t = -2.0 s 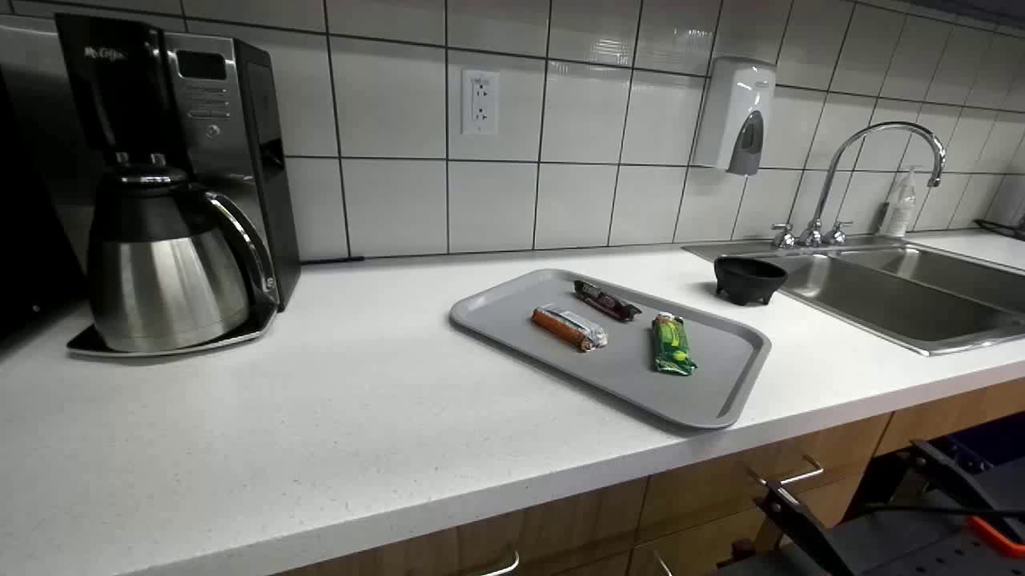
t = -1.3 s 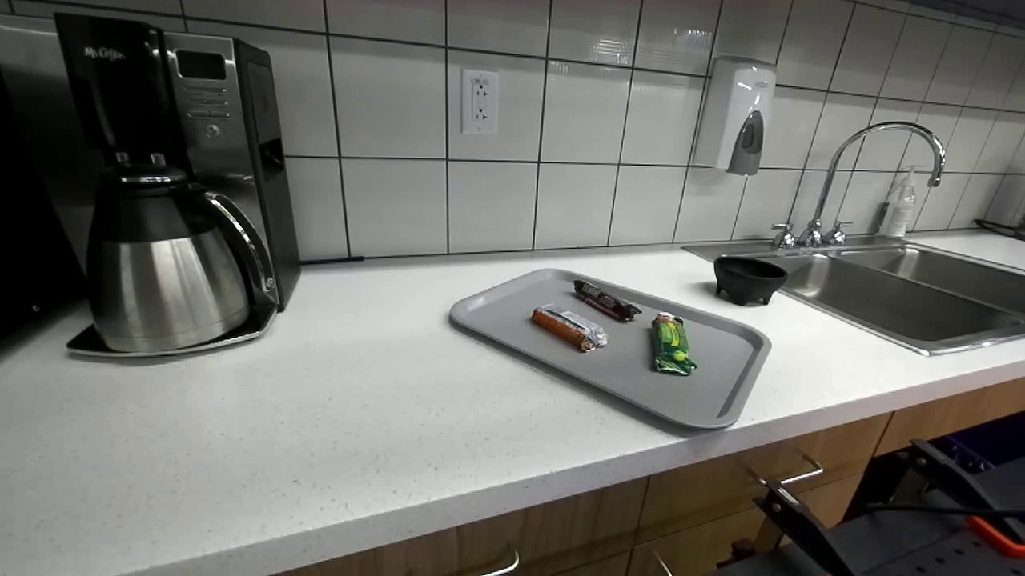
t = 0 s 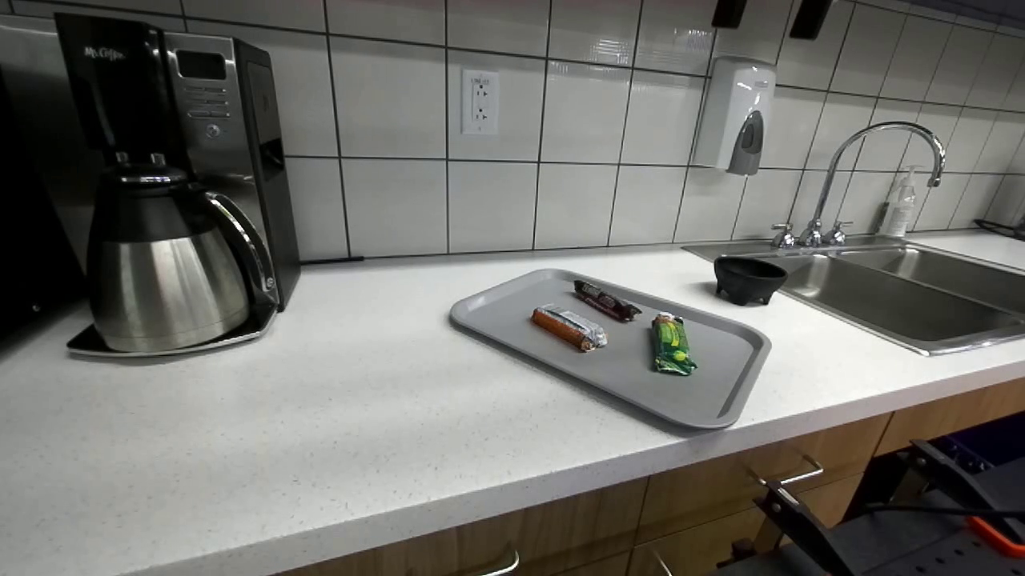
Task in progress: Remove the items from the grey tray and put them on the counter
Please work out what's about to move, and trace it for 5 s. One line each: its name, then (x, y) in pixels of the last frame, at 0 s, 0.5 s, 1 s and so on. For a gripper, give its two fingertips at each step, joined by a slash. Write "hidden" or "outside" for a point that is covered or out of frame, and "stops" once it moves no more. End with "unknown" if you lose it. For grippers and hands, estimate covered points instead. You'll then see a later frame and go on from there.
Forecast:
gripper: (794, 38)/(727, 30) (762, 87)/(698, 84) (728, 135)/(667, 135) (697, 170)/(643, 173) (680, 207)/(632, 213) (665, 241)/(619, 250) (647, 263)/(602, 274) (620, 276)/(576, 287) (604, 294)/(561, 306) (600, 308)/(559, 323) (594, 315)/(553, 331)

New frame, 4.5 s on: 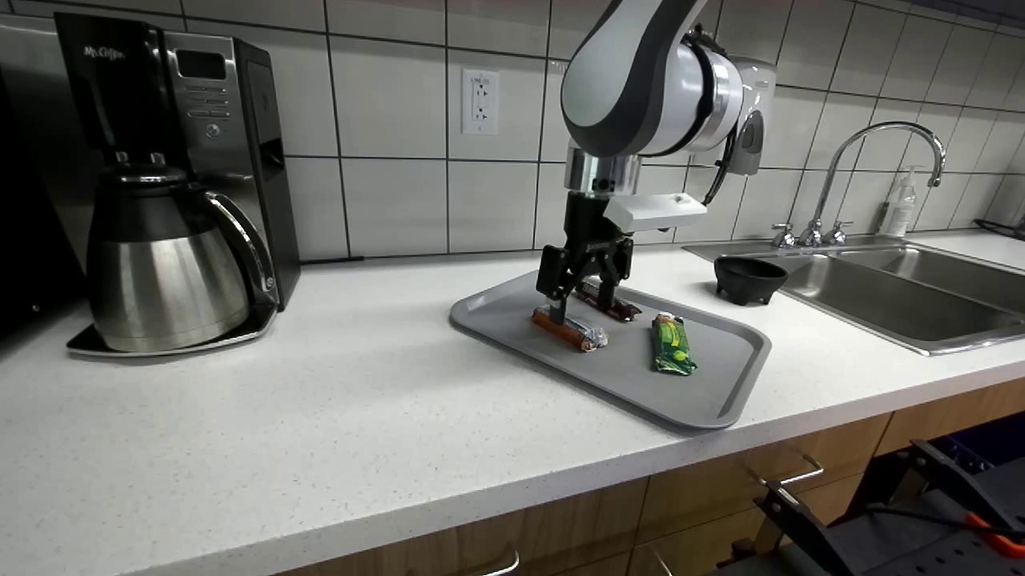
orange and silver snack bar: (569, 328) (568, 328) (567, 328) (567, 327) (562, 307) (552, 290) (525, 285) (497, 289) (471, 302) (456, 320) (453, 341)
gripper: (600, 309)/(559, 324) (594, 316)/(553, 331) (583, 324)/(551, 335) (574, 327)/(555, 333) (570, 310)/(551, 316) (562, 288)/(542, 294) (536, 282)/(515, 288) (505, 287)/(482, 293) (478, 298)/(453, 307) (465, 317)/(438, 327) (458, 336)/(430, 347)

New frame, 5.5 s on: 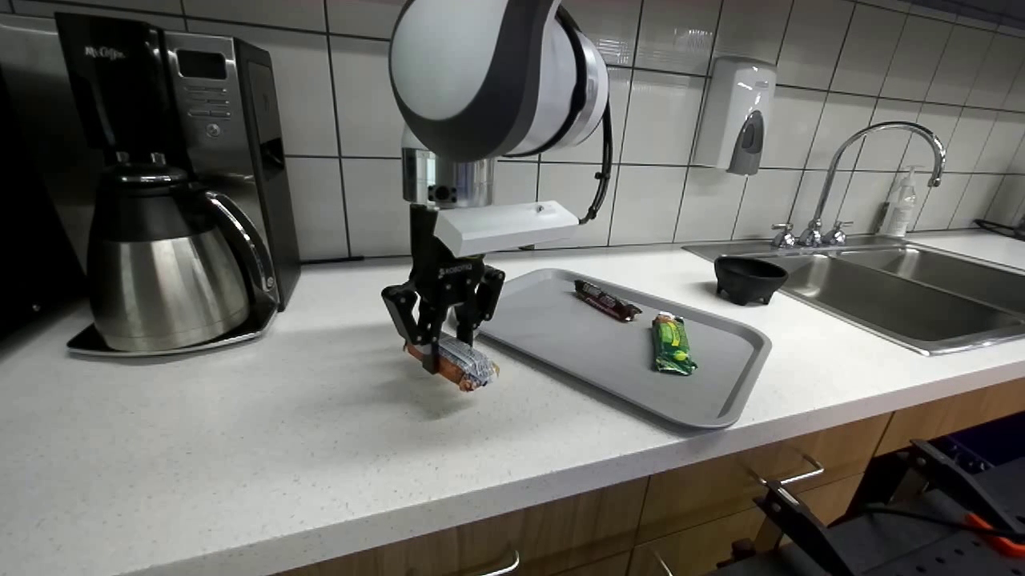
orange and silver snack bar: (450, 362) (452, 369) (453, 377) stops
gripper: (461, 357)/(434, 369) (462, 366)/(434, 379) (472, 353)/(418, 376) (471, 333)/(409, 355) (490, 306)/(431, 324) (528, 295)/(472, 310) (563, 286)/(509, 298) (601, 284)/(550, 296) (637, 283)/(589, 294) (655, 290)/(610, 302) (645, 291)/(600, 303)

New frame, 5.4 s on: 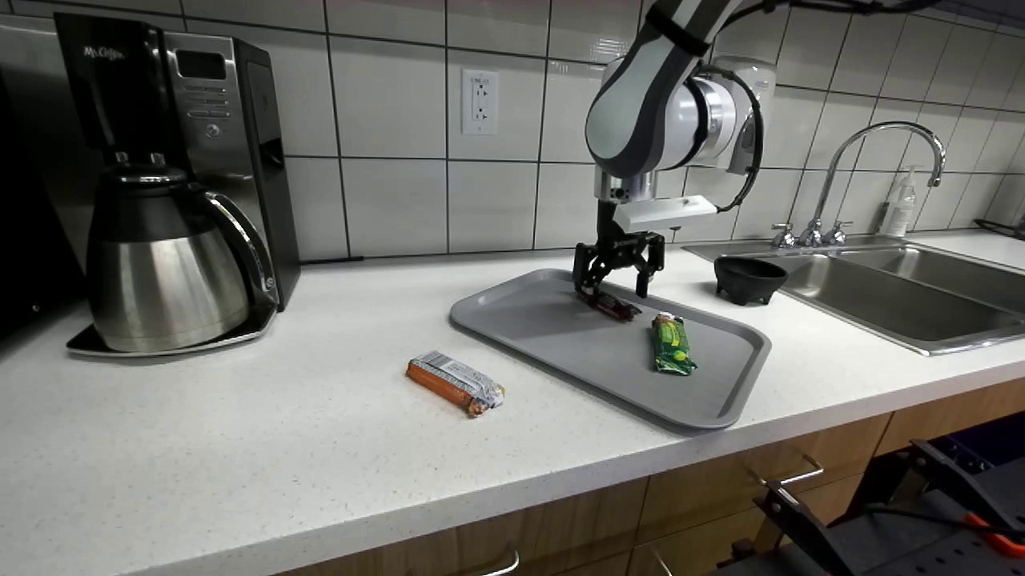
dark brown snack bar: (607, 301) (609, 302) (610, 301) (610, 289) (621, 275) (647, 269) (673, 264) (675, 274) (676, 281) stops
gripper: (638, 296)/(595, 308) (627, 303)/(595, 311) (616, 308)/(606, 310) (614, 296)/(605, 298) (620, 280)/(611, 282) (649, 275)/(640, 277) (676, 270)/(667, 271) (682, 277)/(673, 279) (680, 287)/(671, 289) (689, 270)/(657, 275) (693, 254)/(650, 261)

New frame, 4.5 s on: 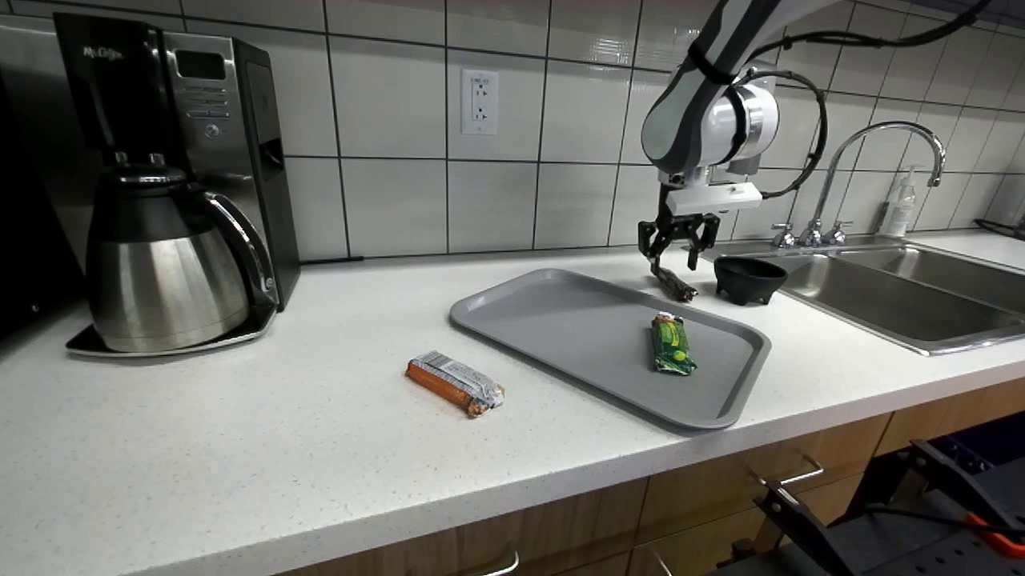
gripper: (689, 268)/(657, 274) (693, 254)/(649, 261) (682, 255)/(635, 261) (684, 258)/(632, 264) (697, 280)/(638, 285) (713, 304)/(649, 308) (723, 321)/(657, 326) (726, 338)/(660, 345) (722, 346)/(656, 352) (700, 351)/(663, 353) (693, 351)/(666, 352)

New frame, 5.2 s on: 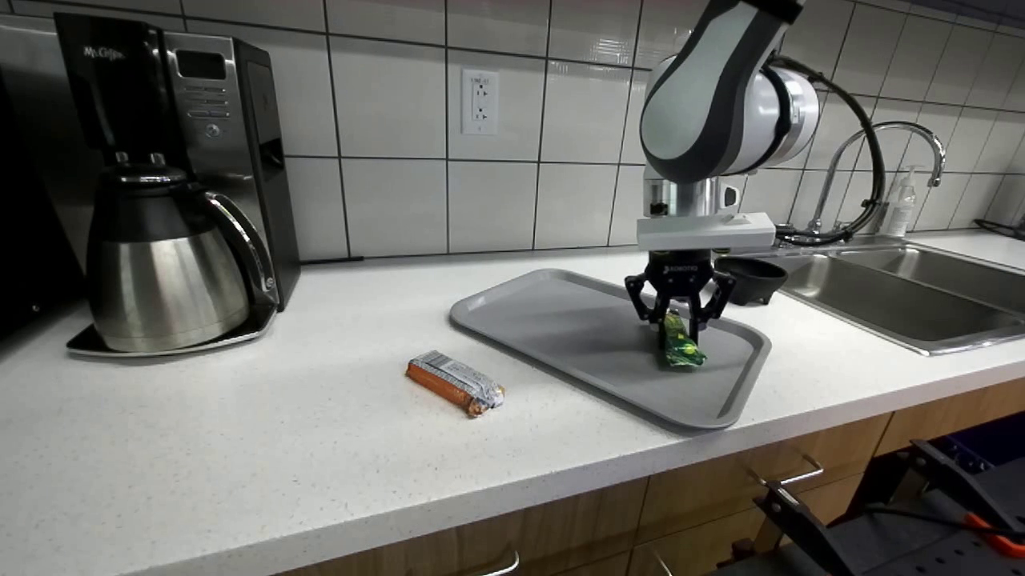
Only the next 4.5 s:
green snack bar: (679, 339) (675, 308) (699, 297) (745, 299) (793, 302) (827, 313) (824, 331) (818, 342) stops
gripper: (690, 345)/(663, 346) (684, 317)/(656, 317) (710, 305)/(682, 304) (756, 307)/(727, 306) (806, 310)/(776, 308) (840, 324)/(809, 322) (839, 337)/(809, 336) (853, 336)/(795, 335) (846, 313)/(778, 312) (834, 290)/(764, 290)

